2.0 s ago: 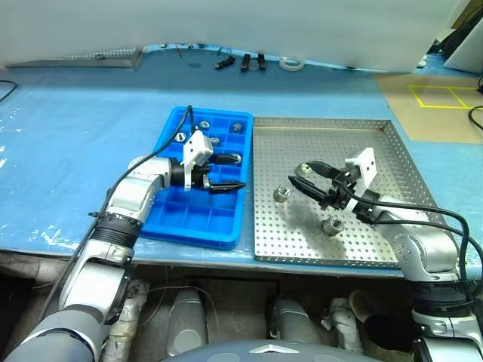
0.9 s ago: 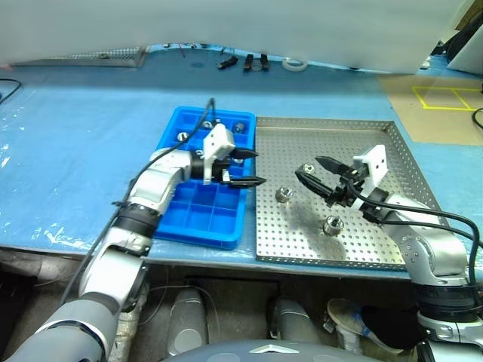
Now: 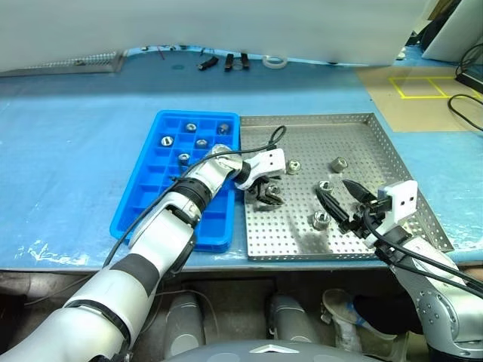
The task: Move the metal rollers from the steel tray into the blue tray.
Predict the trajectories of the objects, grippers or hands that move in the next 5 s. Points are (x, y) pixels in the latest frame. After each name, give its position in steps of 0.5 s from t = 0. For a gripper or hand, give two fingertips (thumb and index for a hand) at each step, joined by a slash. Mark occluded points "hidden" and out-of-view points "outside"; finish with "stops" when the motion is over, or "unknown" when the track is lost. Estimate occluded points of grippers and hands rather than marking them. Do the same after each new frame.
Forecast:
metal roller: (272, 192) (269, 191) (268, 189) (243, 162) (181, 148) (177, 160) (186, 162) (179, 167) (154, 175) (135, 185) (121, 195)
metal roller: (293, 167) (288, 166) (287, 166) (289, 167) hidden hidden hidden hidden (290, 168) (271, 163) (259, 161)
metal roller: (320, 220) (316, 219) (315, 218) (324, 222) (340, 232) (348, 237) (348, 237) (339, 232) (319, 220) (304, 211) (297, 207)
metal roller: (325, 188) (321, 187) (319, 186) (322, 186) hidden hidden hidden (344, 200) (322, 188) (310, 181) hidden
metal roller: (339, 164) (334, 163) (332, 162) (335, 163) hidden hidden hidden hidden (335, 164) (314, 156) (300, 151)
metal roller: hidden (358, 204) (357, 203) hidden hidden hidden hidden hidden hidden (350, 196) hidden
left gripper: (284, 203)/(281, 179) (277, 207)/(275, 183) (275, 201)/(274, 186) (256, 170)/(251, 156) (195, 149)/(183, 138) (191, 160)/(178, 152) (201, 161)/(183, 153) (260, 163)/(245, 143) (314, 208)/(309, 180) (318, 230)/(318, 201) (312, 222)/(311, 195)
right gripper: (315, 189)/(342, 179) (318, 187)/(346, 178) (318, 183)/(346, 175) (285, 176)/(307, 160) (242, 167)/(256, 144) (237, 165)/(250, 141) (242, 166)/(255, 143) (281, 167)/(302, 149) (335, 201)/(366, 191) (359, 236)/(396, 232) (357, 232)/(396, 227)
human hand: outside outside outside outside outside outside outside outside outside (366, 203)/(356, 202) (310, 212)/(297, 205)

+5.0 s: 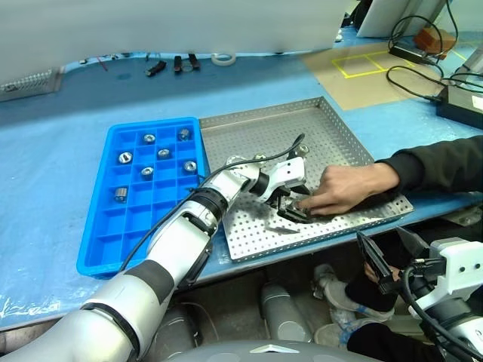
metal roller: (259, 161) (261, 161) (262, 162) hidden (265, 162) (264, 162) (267, 164) (266, 164) (232, 168) (197, 174) (189, 185)
metal roller: (297, 207) (309, 135) (285, 144) hidden (284, 145) (282, 145) (282, 145) (282, 145) hidden (351, 163) (356, 166)
metal roller: (300, 151) (303, 152) (303, 152) (303, 152) (304, 152) (303, 152) (303, 152) (303, 152) (340, 164) (373, 178) (379, 181)
left gripper: (312, 222)/(311, 195) (308, 222)/(306, 195) (306, 219)/(304, 192) (300, 182)/(291, 158) (281, 164)/(266, 152) (275, 169)/(258, 158) (272, 171)/(261, 161) (274, 169)/(261, 160) (242, 175)/(229, 160) (210, 178)/(194, 162) (205, 181)/(188, 164)
right gripper: (357, 232)/(396, 227) (352, 225)/(391, 219) (349, 219)/(387, 213) (343, 216)/(379, 209) (340, 214)/(376, 207) (339, 216)/(374, 210) (340, 216)/(374, 210) (338, 213)/(374, 206) (294, 195)/(317, 178) (256, 184)/(268, 160) (251, 186)/(263, 162)
human hand: (310, 212)/(297, 205) (315, 138)/(311, 127) (303, 125)/(291, 121) outside outside outside outside outside outside outside outside

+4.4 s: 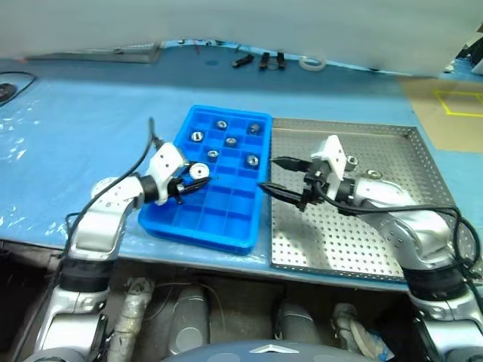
metal roller: hidden hidden hidden hidden (163, 172) (150, 178) (135, 187) (120, 197) (108, 204) (109, 203) hidden
metal roller: (198, 172) (191, 183) (183, 194) (173, 204) hidden (134, 228) (124, 238) (111, 251) (101, 261) (103, 259) hidden
metal roller: (349, 163) (355, 166) (360, 168) hidden (321, 153) hidden hidden hidden (263, 140) hidden hidden
metal roller: hidden hidden hidden hidden (330, 192) (318, 185) (306, 181) (294, 179) (285, 176) (290, 153) (227, 151)
metal roller: (372, 177) (378, 180) (383, 184) (378, 181) (349, 167) (328, 158) hidden hidden hidden hidden hidden
metal roller: hidden hidden hidden hidden hidden (355, 197) (344, 191) (330, 184) (319, 179) (320, 178) hidden
left gripper: (211, 178)/(195, 162) (206, 180)/(189, 163) (201, 183)/(183, 164) (220, 171)/(203, 152) (291, 166)/(278, 144) (313, 181)/(304, 158) (309, 183)/(300, 164) (301, 182)/(292, 167) (295, 180)/(287, 170) (304, 161)/(297, 146) (241, 155)/(232, 142)
right gripper: (257, 184)/(269, 160) (252, 186)/(264, 162) (247, 187)/(260, 163) (260, 182)/(276, 159) (312, 177)/(341, 163) (357, 193)/(398, 186) (364, 197)/(407, 193) (362, 198)/(404, 194) (358, 199)/(401, 195) (336, 188)/(374, 180) (275, 157)/(297, 139)

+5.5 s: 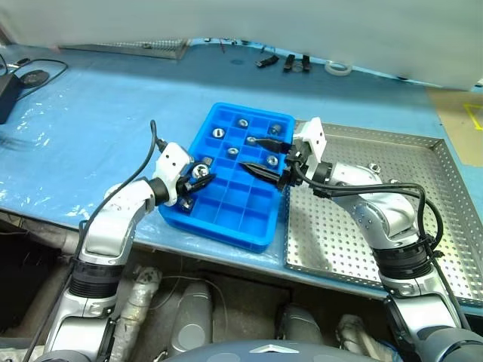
metal roller: (206, 163) hidden hidden hidden hidden hidden hidden hidden (189, 163) (192, 162) (195, 161)
metal roller: (186, 204) (180, 203) (174, 202) hidden hidden hidden hidden (164, 208) (169, 206) (172, 204) (174, 202)
metal roller: (372, 170) (365, 167) (358, 165) (347, 161) (336, 157) (328, 154) (325, 153) (336, 157) (350, 161) (355, 164) (358, 165)
metal roller: (200, 172) (202, 180) (201, 187) hidden hidden hidden (177, 194) (186, 192) (197, 189) (200, 187) (202, 186)
metal roller: (393, 186) hidden hidden hidden hidden (349, 165) (347, 164) (359, 169) hidden hidden (380, 180)
metal roller: hidden hidden hidden hidden hidden (380, 208) (368, 197) (311, 165) (261, 148) (243, 159) (231, 173)
left gripper: (216, 175)/(202, 161) (226, 170)/(211, 151) (248, 160)/(234, 138) (267, 170)/(256, 144) (286, 180)/(277, 150) (300, 189)/(293, 156) (282, 182)/(274, 152) (248, 170)/(234, 144) (219, 165)/(199, 142) (212, 169)/(191, 147) (208, 172)/(186, 150)
right gripper: (239, 163)/(254, 140) (249, 160)/(267, 139) (275, 155)/(295, 137) (305, 172)/(327, 160) (336, 188)/(359, 183) (360, 204)/(383, 202) (351, 193)/(372, 192) (298, 165)/(316, 159) (248, 153)/(266, 142) (232, 165)/(248, 153) (217, 174)/(231, 159)

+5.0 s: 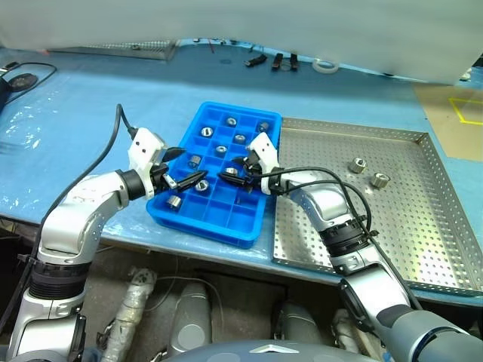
metal roller: (174, 202) (165, 205) hidden hidden hidden hidden hidden (162, 207) (171, 202) (178, 198) (176, 199)
metal roller: (358, 165) hidden hidden (318, 151) (321, 151) (321, 152) (320, 151) (335, 156) (356, 163) (364, 167) (364, 167)
metal roller: (202, 186) (193, 188) (177, 192) hidden (177, 192) (177, 192) (174, 193) (184, 190) (199, 186) (206, 184) (205, 184)
metal roller: (380, 180) hidden hidden (340, 162) (341, 163) hidden (346, 153) (285, 162) (240, 180) (225, 202) (216, 212)
metal roller: (231, 173) (223, 174) (209, 173) (204, 174) (206, 174) (207, 174) (205, 175) (216, 173) (231, 171) (239, 170) (236, 170)
left gripper: (208, 172)/(186, 150) (240, 164)/(223, 141) (278, 162)/(266, 136) (286, 165)/(274, 137) (280, 166)/(267, 139) (279, 167)/(266, 140) (265, 169)/(253, 143) (233, 185)/(221, 157) (210, 197)/(194, 169) (206, 200)/(186, 172) (216, 192)/(198, 164)
right gripper: (217, 174)/(231, 159) (256, 147)/(278, 136) (318, 144)/(343, 139) (329, 156)/(353, 152) (330, 157)/(351, 154) (333, 161)/(351, 156) (337, 154)/(353, 148) (278, 167)/(293, 157) (235, 189)/(246, 176) (222, 207)/(232, 192) (228, 194)/(239, 179)

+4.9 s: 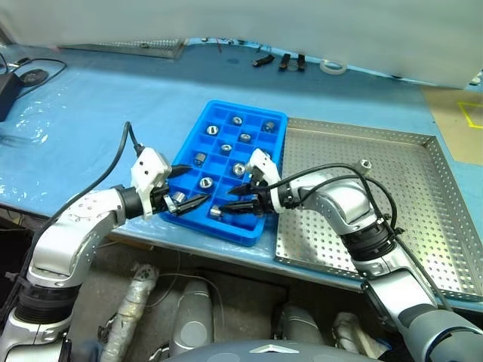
metal roller: (178, 198) (168, 201) (158, 207) hidden hidden (157, 208) (159, 206) (170, 200) (178, 196) stops
metal roller: (364, 167) hidden (331, 155) hidden (328, 153) (327, 142) (301, 133) (269, 173) (253, 201) (251, 199) (249, 197)
metal roller: (205, 184) hidden (183, 189) (183, 189) (183, 189) (183, 189) hidden (204, 183) stops
metal roller: (217, 212) (213, 211) (202, 213) (202, 213) (202, 213) (202, 213) (204, 213) (215, 209) (221, 206) stops
metal roller: (239, 170) (228, 170) (216, 172) (215, 172) (215, 172) hidden (220, 171) (230, 169) (237, 168) stops
left gripper: (211, 195)/(192, 167) (237, 177)/(222, 149) (265, 160)/(250, 131) (274, 163)/(259, 134) (275, 165)/(261, 135) (269, 167)/(256, 138) (242, 176)/(228, 149) (218, 196)/(202, 168) (216, 204)/(199, 174) (221, 190)/(205, 162) (226, 177)/(211, 150)
right gripper: (219, 208)/(227, 192) (263, 139)/(287, 127) (316, 123)/(340, 122) (324, 136)/(347, 139) (326, 144)/(342, 147) (322, 137)/(338, 136) (290, 132)/(309, 125) (255, 180)/(265, 166) (245, 204)/(249, 186) (253, 183)/(265, 163) (262, 161)/(280, 140)

